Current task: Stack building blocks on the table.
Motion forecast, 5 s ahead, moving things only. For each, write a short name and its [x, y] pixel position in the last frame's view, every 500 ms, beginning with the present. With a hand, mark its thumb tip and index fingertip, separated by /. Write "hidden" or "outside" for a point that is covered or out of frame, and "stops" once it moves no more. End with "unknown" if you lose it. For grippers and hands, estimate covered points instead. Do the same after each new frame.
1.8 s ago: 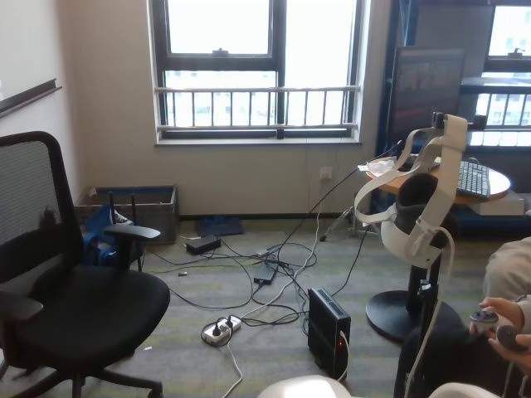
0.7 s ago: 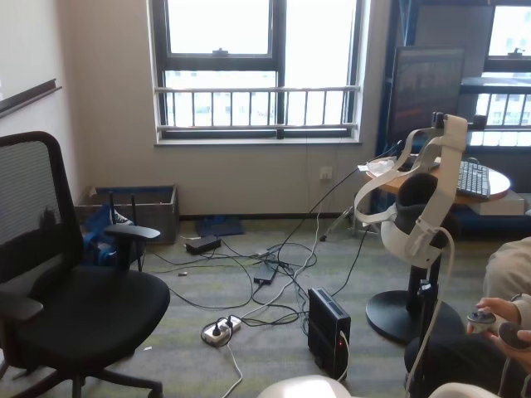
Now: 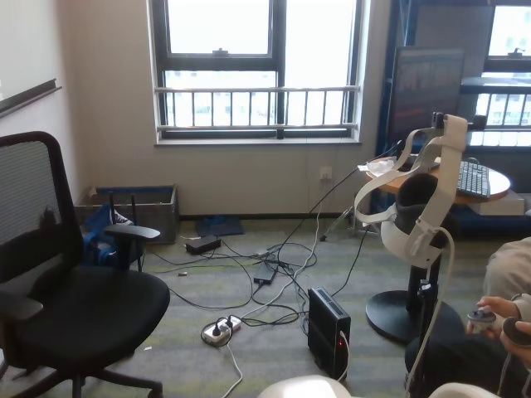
white VR controller with gray top: [485, 321] [490, 336] [493, 342] [495, 346] [494, 347] [494, 348] [494, 348] [493, 348] stops
VR controller with dark round top: [519, 333] [529, 330] [529, 336] [529, 340] [526, 338] [522, 339] [520, 343] [518, 347] [516, 350] stops
human hand on the left: [477, 303]/[468, 332] [481, 319]/[474, 347] [486, 325]/[478, 353] [490, 329]/[481, 358] [488, 331]/[480, 360] [487, 333]/[480, 361] [487, 334]/[480, 362] [486, 336]/[480, 362] [485, 335]/[479, 361] [485, 331]/[478, 359] [485, 330]/[477, 359]
human hand on the right: [516, 325]/[501, 335] outside outside outside outside [522, 332]/[510, 350] [519, 337]/[506, 354] [516, 341]/[505, 357] [513, 345]/[503, 360] [512, 347]/[498, 361] [511, 348]/[497, 362]

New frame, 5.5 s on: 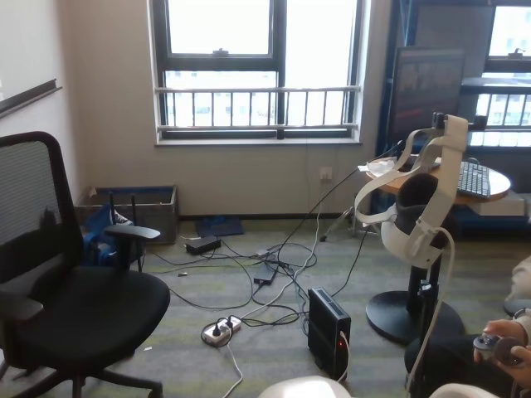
VR controller with dark round top: [512, 353] [512, 353] [514, 352] [514, 352] [514, 348] [504, 330] [497, 319] [493, 316] [491, 319] stops
human hand on the right: [511, 350]/[496, 362] [510, 351]/[496, 363] [509, 345]/[494, 361] [509, 344]/[495, 361] [509, 340]/[500, 357] [500, 322]/[487, 337] [492, 312]/[481, 328] [488, 308]/[478, 325] [488, 311]/[477, 328] stops

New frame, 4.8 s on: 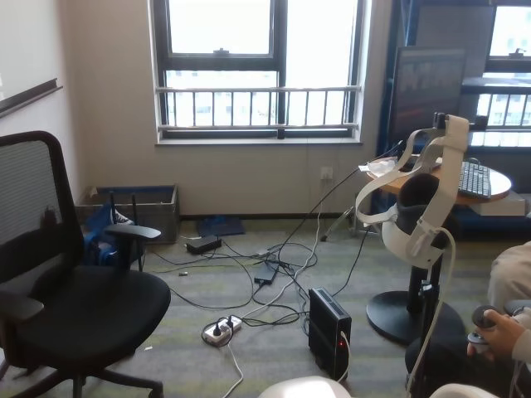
white VR controller with gray top: [483, 342] [484, 342] [484, 343] [489, 345] [497, 349] [499, 359] [497, 369] [492, 374] [489, 379] [486, 383] [483, 386]
VR controller with dark round top: [490, 321] [495, 323] [500, 326] [509, 329] [520, 333] [523, 335] [524, 336] [523, 338] [521, 339] stops
human hand on the left: [477, 328]/[470, 354] [479, 328]/[472, 354] [481, 328]/[474, 354] [486, 331]/[481, 356] [493, 336]/[489, 359] [495, 348]/[491, 368] [491, 359]/[488, 379] [486, 364]/[484, 384] [482, 368]/[481, 389] [479, 373]/[477, 393] [475, 377]/[475, 396]
human hand on the right: [485, 313]/[475, 329] [491, 314]/[481, 332] [496, 316]/[486, 335] [506, 321]/[492, 335] [521, 327]/[498, 334] [525, 329]/[502, 334] [525, 332]/[506, 336] [522, 333]/[507, 343] [520, 333]/[508, 349] stops

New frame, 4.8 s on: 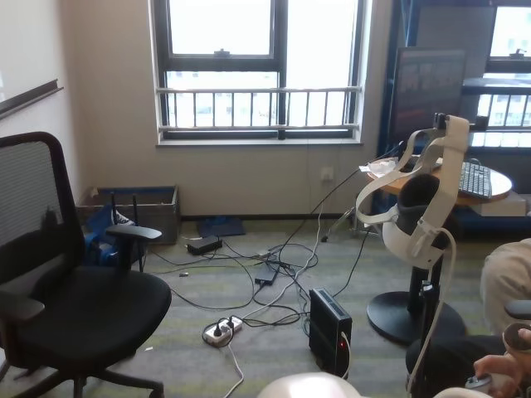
white VR controller with gray top: [484, 385] [482, 387] [480, 389] [479, 389] [478, 389] [479, 388] [491, 387] [502, 388] [510, 393] hidden hidden
VR controller with dark round top: [519, 342] [519, 342] [519, 342] [519, 343] [519, 343] [520, 342] [522, 334] stops
human hand on the left: [476, 376]/[475, 396] [474, 379]/[474, 396] [472, 381]/[472, 396] [470, 381]/[471, 396] [468, 380]/[470, 396] [469, 378]/[471, 396] [483, 376]/[482, 396] [495, 377]/[494, 396] [503, 384]/[503, 396] [504, 389]/[507, 396] [501, 390]/[506, 396]
human hand on the right: [519, 332]/[508, 352] [519, 333]/[508, 354] [519, 333]/[508, 354] [519, 334]/[508, 354] [519, 334]/[508, 355] [518, 334]/[508, 353] [521, 327]/[510, 345] stops

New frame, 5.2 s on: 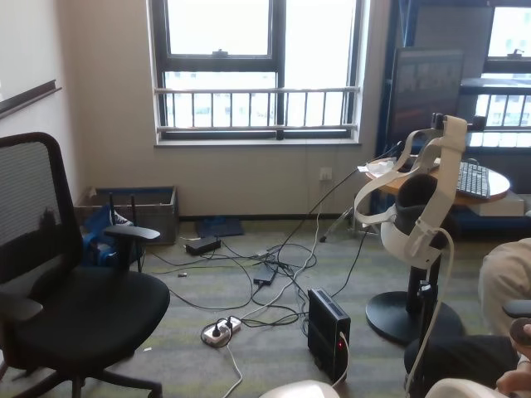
white VR controller with gray top: hidden hidden hidden hidden hidden hidden hidden [498, 391] [483, 377] [474, 369] [479, 374]
human hand on the left: [499, 390]/[505, 396] [494, 388]/[501, 396] [491, 389]/[499, 396] [490, 389]/[498, 396] [489, 390]/[498, 396] [489, 390]/[498, 396] [490, 388]/[497, 396] [489, 381]/[490, 395] [477, 362]/[473, 388] [467, 354]/[460, 385] [473, 360]/[465, 388]

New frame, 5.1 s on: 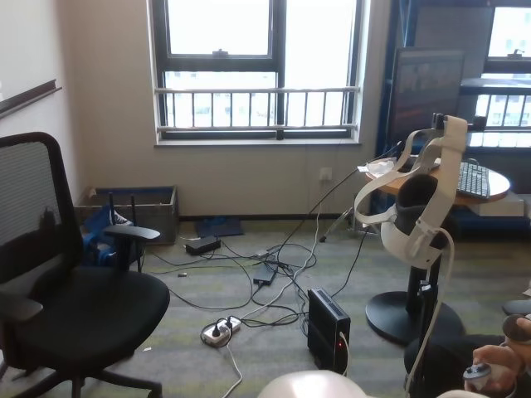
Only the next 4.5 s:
VR controller with dark round top: [519, 331] [510, 329] [503, 329] [498, 331] [494, 335] [490, 337] [486, 334] [482, 332] [478, 334] [475, 336]
human hand on the right: [517, 322]/[507, 341] [505, 322]/[496, 339] [497, 320]/[489, 339] [493, 324]/[485, 342] [490, 329]/[480, 347] [486, 331]/[476, 348] [483, 328]/[472, 345] [479, 326]/[468, 343] [473, 326]/[463, 344] [470, 328]/[460, 346]

